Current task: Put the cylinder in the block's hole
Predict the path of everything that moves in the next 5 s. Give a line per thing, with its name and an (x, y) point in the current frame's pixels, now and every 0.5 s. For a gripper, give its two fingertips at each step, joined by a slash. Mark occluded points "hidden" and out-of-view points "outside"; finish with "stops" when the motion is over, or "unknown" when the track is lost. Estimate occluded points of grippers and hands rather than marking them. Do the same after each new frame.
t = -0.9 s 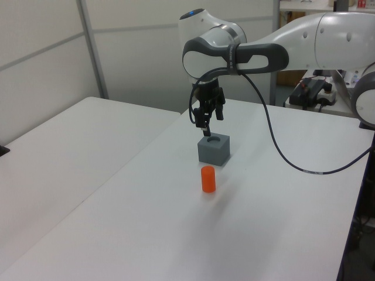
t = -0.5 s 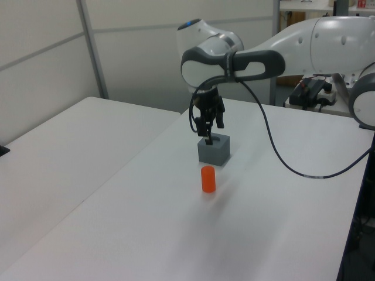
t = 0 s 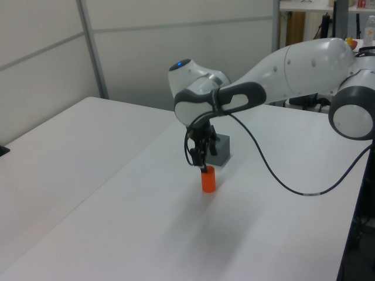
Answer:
orange cylinder: (208, 179) (208, 179) (202, 166) (212, 135) (218, 126) (219, 129) (217, 130) (214, 130) (215, 132) stops
gripper: (214, 154)/(205, 171) (213, 167)/(206, 182) (209, 166)/(204, 175) (221, 122)/(213, 128) (224, 117)/(216, 124) (226, 123)/(218, 130) (225, 124)/(217, 131) (220, 124)/(212, 131) (220, 125)/(213, 132) (224, 128)/(215, 136) (223, 112)/(209, 125)

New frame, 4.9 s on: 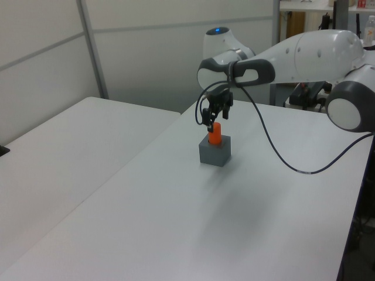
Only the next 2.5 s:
gripper: (225, 119)/(211, 131) (221, 108)/(207, 120) (217, 117)/(203, 130) (212, 120)/(197, 132) (208, 122)/(192, 135) (203, 127)/(188, 141)

